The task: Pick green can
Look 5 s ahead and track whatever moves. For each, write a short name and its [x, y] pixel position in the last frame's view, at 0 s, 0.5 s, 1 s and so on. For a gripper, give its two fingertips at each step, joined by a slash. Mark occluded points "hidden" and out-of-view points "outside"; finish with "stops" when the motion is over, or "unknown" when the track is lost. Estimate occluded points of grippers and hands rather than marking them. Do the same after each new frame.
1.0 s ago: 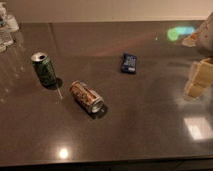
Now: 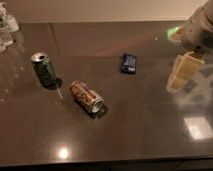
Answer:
robot gripper: [170, 90]/[170, 38] [148, 83]/[150, 35] [130, 78]/[135, 34] [112, 74]/[122, 33] [95, 72]/[106, 33] [79, 76]/[91, 35] [65, 80]/[77, 39] [54, 78]/[69, 40] [43, 76]/[60, 41] [36, 77]/[54, 44] [32, 75]/[47, 49]

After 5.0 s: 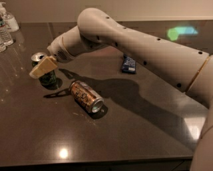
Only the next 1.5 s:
green soda can: [44, 69] [45, 66] [49, 58] [60, 37]
robot gripper: [32, 75]/[47, 49] [34, 68]/[44, 50] [39, 57]/[46, 42] [50, 33]/[57, 18]

